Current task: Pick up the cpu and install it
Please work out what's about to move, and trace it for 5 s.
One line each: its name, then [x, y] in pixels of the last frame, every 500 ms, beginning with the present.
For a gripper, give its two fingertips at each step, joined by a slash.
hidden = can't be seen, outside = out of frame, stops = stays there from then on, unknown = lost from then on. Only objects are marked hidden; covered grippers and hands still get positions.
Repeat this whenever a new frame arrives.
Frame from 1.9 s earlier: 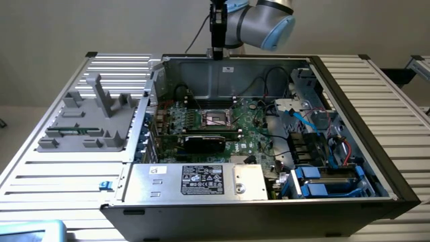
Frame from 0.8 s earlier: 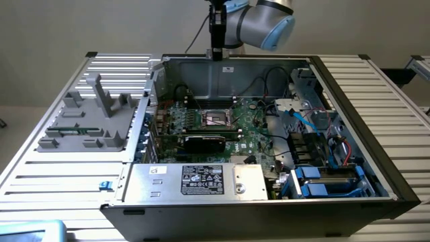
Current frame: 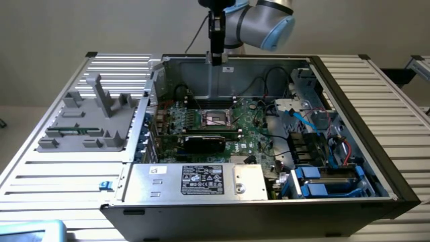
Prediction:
square silver CPU chip: [217, 58] [217, 62] [216, 66] [216, 70] [216, 75] [216, 79] [216, 84] [216, 88] [216, 92] [217, 95] [217, 99]
gripper: [217, 64]/[216, 54] [217, 68]/[216, 57] [217, 71]/[216, 61] [217, 75]/[216, 65] [217, 80]/[216, 69] [217, 84]/[216, 73] [217, 89]/[216, 78] [217, 93]/[216, 82] [217, 97]/[216, 85] [217, 101]/[217, 89] [217, 103]/[217, 92]

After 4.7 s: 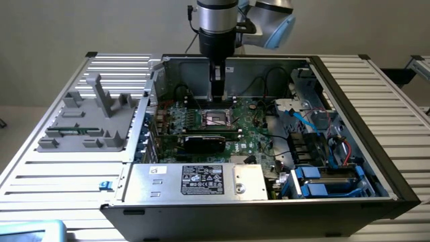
square silver CPU chip: [217, 97] [217, 100] [217, 103] [216, 106] [216, 108] [216, 110] [216, 112] [216, 113] stops
gripper: [217, 102]/[217, 90] [217, 105]/[217, 93] [217, 107]/[217, 95] [217, 110]/[216, 98] [217, 112]/[216, 100] [216, 114]/[216, 103] [216, 115]/[216, 104] stops

